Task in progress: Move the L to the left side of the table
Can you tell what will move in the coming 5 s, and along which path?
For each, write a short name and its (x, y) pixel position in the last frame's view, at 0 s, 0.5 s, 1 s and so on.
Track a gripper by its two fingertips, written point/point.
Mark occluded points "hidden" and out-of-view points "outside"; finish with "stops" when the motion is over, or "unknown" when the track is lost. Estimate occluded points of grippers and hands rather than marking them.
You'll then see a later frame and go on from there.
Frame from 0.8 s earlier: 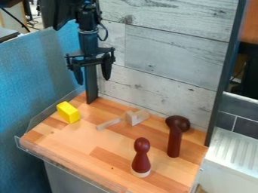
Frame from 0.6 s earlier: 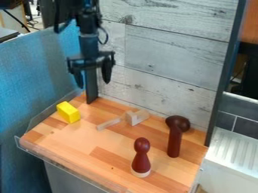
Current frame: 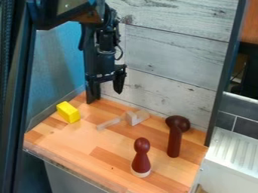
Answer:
L-shaped wooden block: (137, 117) (137, 117) (137, 117) (137, 117) (136, 117) (136, 115) (128, 105) (118, 93) (99, 91) (82, 87) (73, 94)
thin wooden stick: (109, 123) (109, 123) (109, 123) (109, 123) (109, 123) (109, 123) (107, 125) (103, 127) stops
black robot gripper: (95, 98)/(119, 93) (110, 108)/(129, 101) (118, 114)/(135, 107) (118, 115)/(135, 108) (123, 118)/(138, 112) (127, 119)/(137, 115) (120, 110)/(128, 106) (109, 98)/(118, 94) (88, 95)/(98, 92) (70, 90)/(81, 87) (61, 98)/(71, 95)

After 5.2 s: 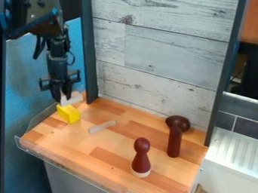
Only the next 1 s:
L-shaped wooden block: (70, 98) (64, 103) (53, 114)
black robot gripper: (58, 102)/(68, 100) (53, 104)/(64, 101) (50, 106)/(67, 102)

